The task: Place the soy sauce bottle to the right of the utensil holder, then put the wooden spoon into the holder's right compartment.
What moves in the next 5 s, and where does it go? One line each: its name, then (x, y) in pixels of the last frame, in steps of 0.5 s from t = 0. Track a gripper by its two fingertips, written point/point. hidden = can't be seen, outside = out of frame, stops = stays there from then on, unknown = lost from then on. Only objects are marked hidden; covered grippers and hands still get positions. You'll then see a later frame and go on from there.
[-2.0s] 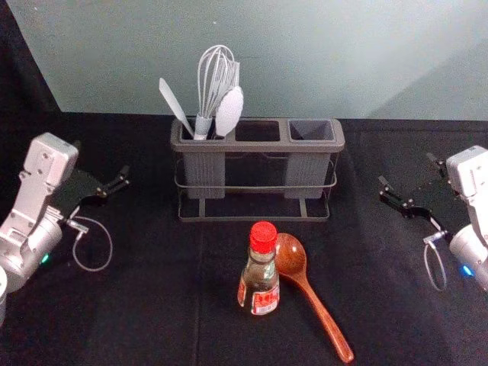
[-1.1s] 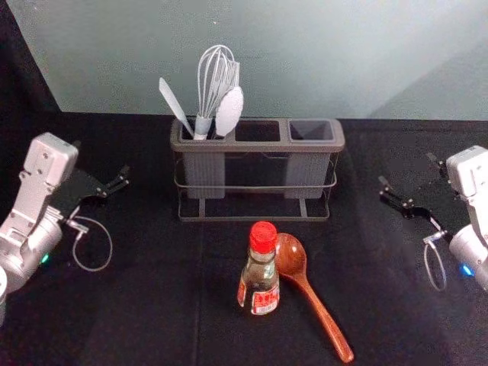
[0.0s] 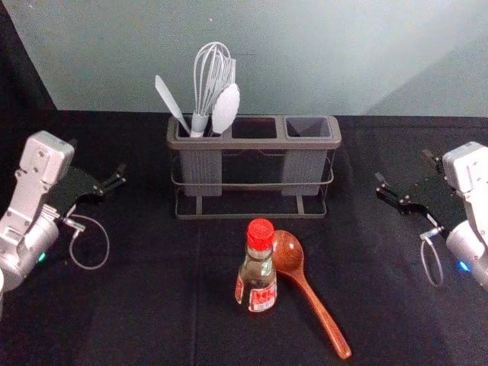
robot's right gripper: (382, 187)/(425, 164) (382, 187)/(425, 164) (382, 187)/(425, 164) (382, 187)/(425, 164) (381, 203)/(426, 178) (352, 229)/(393, 196) (314, 259)/(349, 219) (275, 269)/(310, 227) (246, 262)/(282, 220) (233, 264)/(269, 223) (236, 257)/(259, 232)

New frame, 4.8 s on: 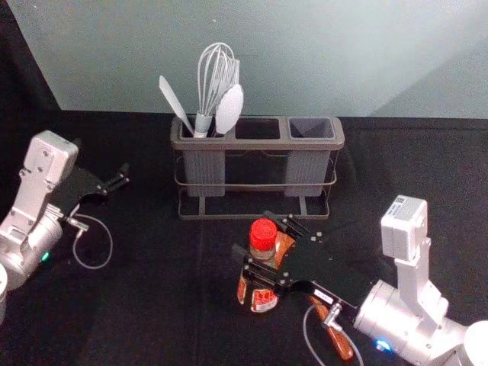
soy sauce bottle with red cap: (258, 272) (256, 274) (271, 255) (327, 230) (360, 210) (368, 193) (365, 182) (364, 175) (360, 169) (357, 166) (356, 167)
robot's right gripper: (234, 261)/(263, 228) (242, 252)/(257, 237) (262, 232)/(278, 216) (321, 204)/(338, 192) (360, 180)/(377, 170) (366, 164)/(382, 155) (364, 154)/(380, 146) (364, 146)/(379, 139) (359, 139)/(374, 133) (355, 139)/(372, 132) (360, 133)/(397, 117)

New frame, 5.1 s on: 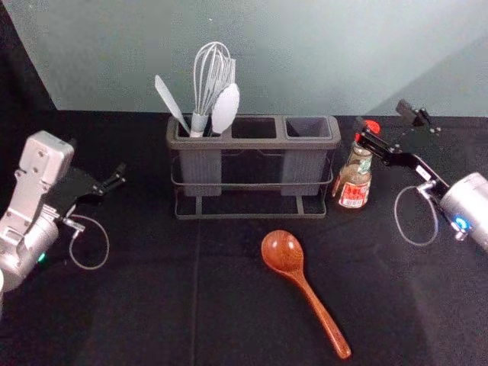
robot's right gripper: (361, 133)/(402, 115) (353, 143)/(397, 121) (318, 173)/(364, 146) (293, 211)/(339, 185) (274, 230)/(320, 206) (275, 230)/(321, 205) (276, 229)/(321, 204) (273, 240)/(317, 215) (265, 266)/(307, 238) (267, 272)/(307, 245) (266, 273)/(305, 246)

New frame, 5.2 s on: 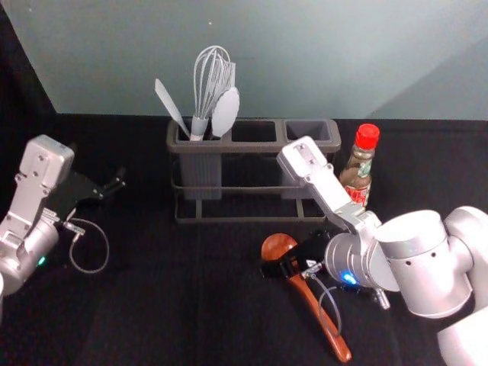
wooden spoon: (303, 288) (303, 288) (303, 288) (303, 288) (303, 287) (305, 284) (315, 268) (327, 243) (333, 229) (339, 215) (340, 195)
robot's right gripper: (265, 272)/(304, 245) (265, 273)/(303, 247) (265, 271)/(304, 245) (262, 271)/(301, 245) (261, 274)/(300, 248) (266, 270)/(300, 248) (276, 248)/(311, 224) (285, 216)/(322, 189) (302, 190)/(344, 162) (306, 189)/(350, 162) (306, 189)/(349, 161)

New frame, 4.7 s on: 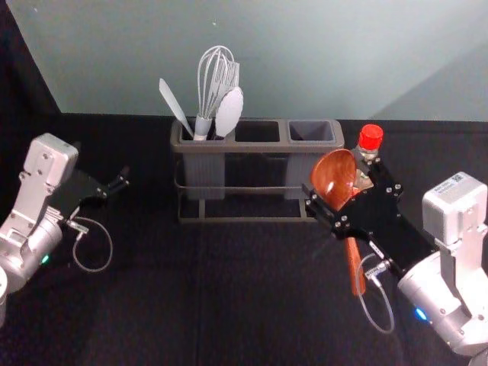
wooden spoon: (342, 209) (340, 185) (338, 162) (328, 112) (317, 62) (316, 38) (313, 45) (307, 75) (308, 92) (309, 106) (306, 118)
robot's right gripper: (306, 189)/(350, 162) (306, 188)/(349, 161) (307, 159)/(352, 131) (292, 87)/(338, 57) (282, 39)/(330, 9) (292, 11)/outside (289, 21)/(336, 1) (283, 48)/(327, 30) (284, 66)/(327, 47) (286, 80)/(329, 62) (285, 85)/(333, 65)

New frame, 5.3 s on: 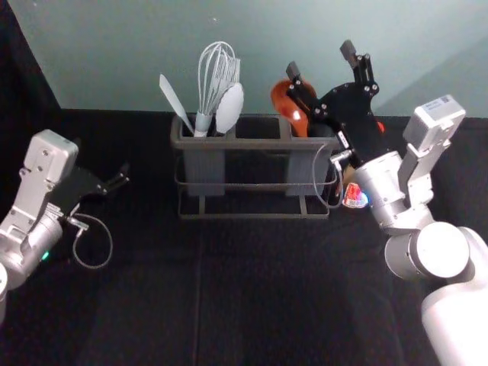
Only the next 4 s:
robot's right gripper: (290, 74)/(341, 54) (316, 39)/(374, 17) (375, 11)/outside (416, 26)/outside (429, 85)/outside (419, 134)/(470, 115) (416, 152)/(465, 135) stops

